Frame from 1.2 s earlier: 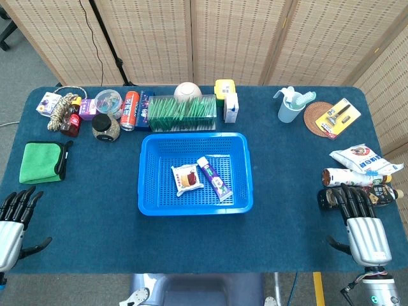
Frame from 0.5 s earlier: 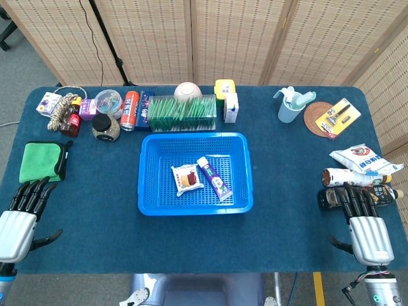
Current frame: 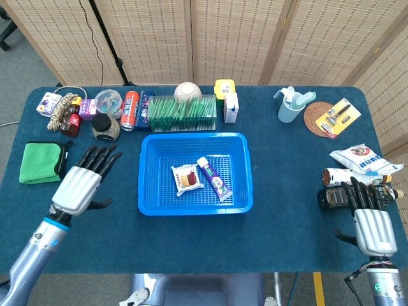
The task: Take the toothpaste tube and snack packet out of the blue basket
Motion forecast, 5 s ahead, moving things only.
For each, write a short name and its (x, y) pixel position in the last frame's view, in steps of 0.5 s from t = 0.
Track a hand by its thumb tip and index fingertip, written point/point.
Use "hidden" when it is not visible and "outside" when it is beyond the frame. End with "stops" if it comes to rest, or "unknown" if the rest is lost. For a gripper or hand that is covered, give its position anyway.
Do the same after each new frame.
purple toothpaste tube: (215, 179) (215, 179) (215, 179) (215, 179) (215, 179) (215, 179) (211, 183) (206, 173) (202, 160) (138, 144) (113, 157)
small white snack packet: (187, 179) (187, 179) (187, 179) (187, 179) (187, 179) (187, 179) (180, 183) (178, 186) stops
left robot hand: (112, 200)/(122, 153) (160, 192)/(180, 150) (183, 188)/(204, 152) (200, 186)/(222, 158) (209, 186)/(231, 163) (210, 187)/(230, 166) (207, 188)/(217, 177) (201, 178)/(210, 167) (194, 164)/(205, 152) (132, 151)/(139, 137) (110, 162)/(118, 140)
right robot hand: (334, 231)/(342, 182) (339, 228)/(349, 178) (342, 227)/(352, 177) (343, 225)/(355, 177) (344, 223)/(357, 176) (344, 223)/(358, 176) (343, 224)/(356, 176) (342, 225)/(354, 177) (341, 227)/(353, 178) (339, 229)/(348, 180) (336, 231)/(345, 181)

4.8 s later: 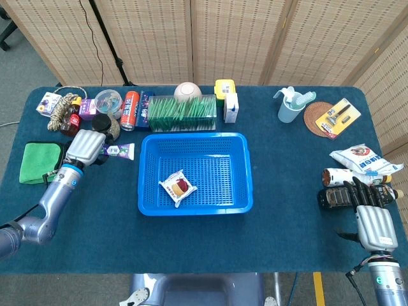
purple toothpaste tube: (110, 150) (117, 168) stops
small white snack packet: (178, 187) (178, 187) (178, 187) (178, 187) (178, 187) (178, 187) (178, 187) (178, 187) (177, 182) (166, 166) (106, 163)
left robot hand: (105, 159)/(112, 143) (117, 168)/(128, 134) (154, 183)/(178, 150) (185, 187)/(208, 161) (182, 189)/(203, 166) (185, 190)/(206, 169) (187, 191)/(207, 171) (183, 190)/(196, 178) (179, 185)/(189, 176) (164, 171)/(176, 159) (102, 170)/(110, 155)
right robot hand: (337, 231)/(345, 181) (336, 230)/(344, 181) (337, 229)/(346, 180) (337, 228)/(347, 180) (339, 227)/(348, 178) (337, 226)/(346, 179) (337, 227)/(347, 179) (337, 227)/(347, 179) (335, 227)/(345, 179) (333, 228)/(342, 180) (329, 233)/(335, 184)

